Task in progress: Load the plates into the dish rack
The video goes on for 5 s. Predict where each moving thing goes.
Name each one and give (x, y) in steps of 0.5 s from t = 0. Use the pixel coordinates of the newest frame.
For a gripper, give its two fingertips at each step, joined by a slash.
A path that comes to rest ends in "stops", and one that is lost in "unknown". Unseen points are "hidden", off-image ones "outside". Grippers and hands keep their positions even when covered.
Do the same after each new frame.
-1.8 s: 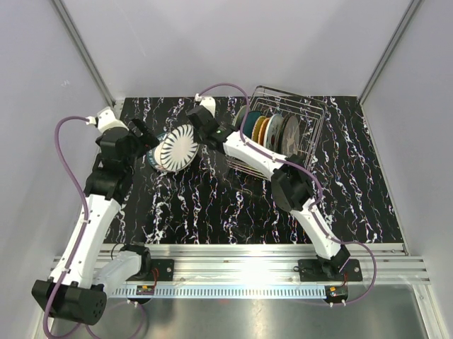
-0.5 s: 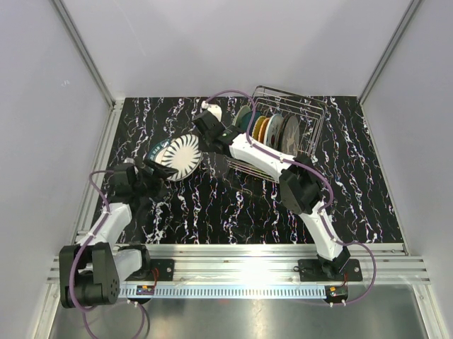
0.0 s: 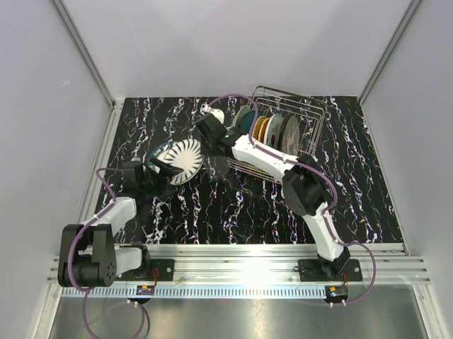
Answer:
white plate with dark radial stripes: (183, 162) (183, 164) (182, 167) (181, 167) (178, 160) (179, 159) (177, 156) (171, 146) (195, 140) (239, 136) (292, 148)
white plate with green lettered rim: (174, 161) (176, 163) (176, 163) (176, 163) (180, 161) (184, 161) (187, 161) stops
robot's left gripper: (174, 187)/(182, 169) (174, 186)/(181, 169) (169, 183)/(176, 166) (164, 182)/(171, 166) (169, 174)/(174, 165) (172, 173)/(172, 173) (167, 169)/(167, 169) (149, 151)/(150, 151) (161, 141)/(161, 141) (212, 131)/(212, 131) (273, 135)/(273, 135)
robot's right gripper: (204, 152)/(204, 152) (205, 157)/(205, 157) (205, 162)/(205, 162) (201, 170)/(201, 170) (184, 173)/(184, 173) (183, 174)/(183, 174) (191, 168)/(191, 168) (236, 173)/(236, 173) (288, 174)/(288, 174) (292, 175)/(292, 175) (291, 168)/(291, 168)

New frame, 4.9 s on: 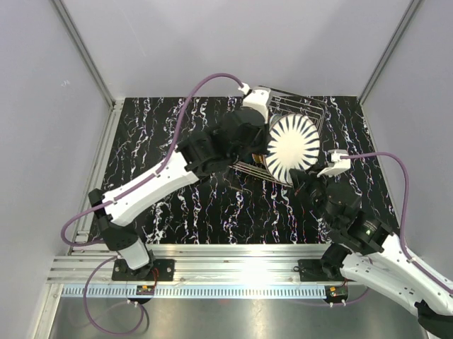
robot's left gripper: (268, 135)/(269, 135) (278, 134)/(278, 134) (289, 129)/(289, 129) (291, 128)/(291, 128) (293, 128)/(293, 128) (294, 131)/(294, 131) (294, 131)/(295, 131) (295, 130)/(302, 131) (281, 130)/(298, 135) (180, 111)/(205, 108) (119, 150)/(148, 139)
robot's right gripper: (291, 169)/(291, 169) (302, 153)/(303, 153) (299, 143)/(299, 143) (296, 140)/(297, 140) (296, 140)/(297, 141) (297, 142)/(297, 142) (298, 141)/(298, 141) (296, 143)/(296, 143) (297, 140)/(298, 140) (301, 135)/(305, 138) (234, 166)/(242, 165)

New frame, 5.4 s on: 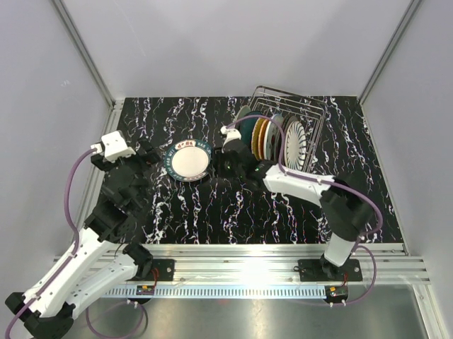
white plate with green lettered rim: (190, 160) (190, 160) (190, 160) (187, 160) (183, 162) (185, 165) (188, 166) (199, 158) (232, 155) (248, 159) (250, 162)
robot's left gripper: (116, 150)/(145, 139) (112, 151)/(140, 138) (112, 151)/(140, 139) (113, 151)/(141, 139) (112, 151)/(141, 139) (113, 151)/(141, 139) (112, 151)/(141, 139) (125, 146)/(154, 139) (173, 141)/(199, 151) (213, 157)/(230, 172) (211, 157)/(229, 168)
robot's right gripper: (208, 169)/(218, 168) (199, 171)/(210, 171) (200, 170)/(212, 172) (201, 171)/(210, 173) (201, 170)/(204, 171) (203, 167)/(205, 168) (208, 166)/(208, 166) (221, 150)/(221, 150) (270, 150)/(270, 150) (277, 165)/(277, 165) (282, 164)/(282, 164)

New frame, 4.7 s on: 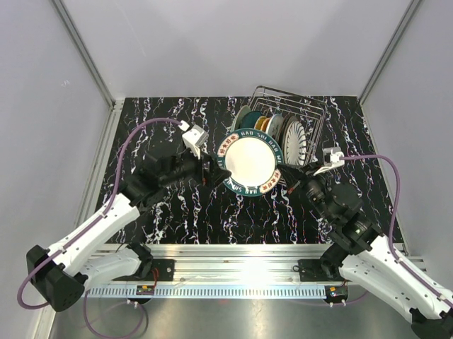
white plate with green lettered rim: (250, 162) (250, 162) (244, 164) (243, 167) (237, 165) (232, 161) (253, 150) (298, 132) (305, 138) (303, 143) hidden
robot's left gripper: (213, 158)/(231, 172) (212, 157)/(230, 168) (227, 159)/(227, 160) (225, 165)/(226, 165) (217, 162)/(217, 162) (206, 158)/(206, 158) (234, 148)/(234, 149) (284, 129)/(284, 129) (287, 138)/(287, 138) (290, 142)/(291, 142) (294, 145)/(295, 145)
robot's right gripper: (280, 164)/(280, 164) (280, 164)/(280, 164) (277, 161)/(277, 161) (272, 161)/(277, 162) (269, 161)/(277, 162) (297, 152)/(307, 156) (329, 165)/(332, 166) (340, 172)/(340, 172) (338, 172)/(339, 172) (335, 169)/(337, 170) (333, 169)/(334, 170)

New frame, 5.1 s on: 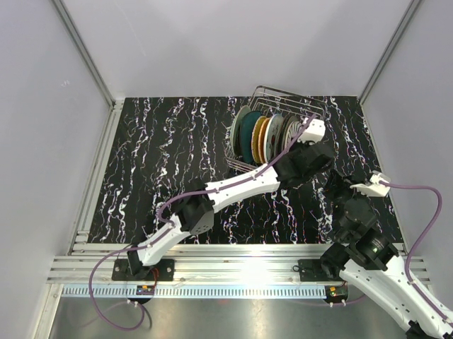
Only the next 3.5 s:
robot's left gripper: (295, 146)/(295, 146) (296, 147)/(296, 147) (299, 146)/(304, 147) (291, 145)/(307, 149) (251, 119)/(277, 122) (161, 123)/(190, 121) (127, 152)/(156, 147) (118, 153)/(149, 145)
robot's right gripper: (333, 169)/(334, 170) (337, 171)/(338, 171) (336, 171)/(338, 172) (336, 171)/(337, 172) (328, 169)/(332, 171) (309, 159)/(322, 164) (300, 117)/(322, 123) (319, 139)/(342, 149)

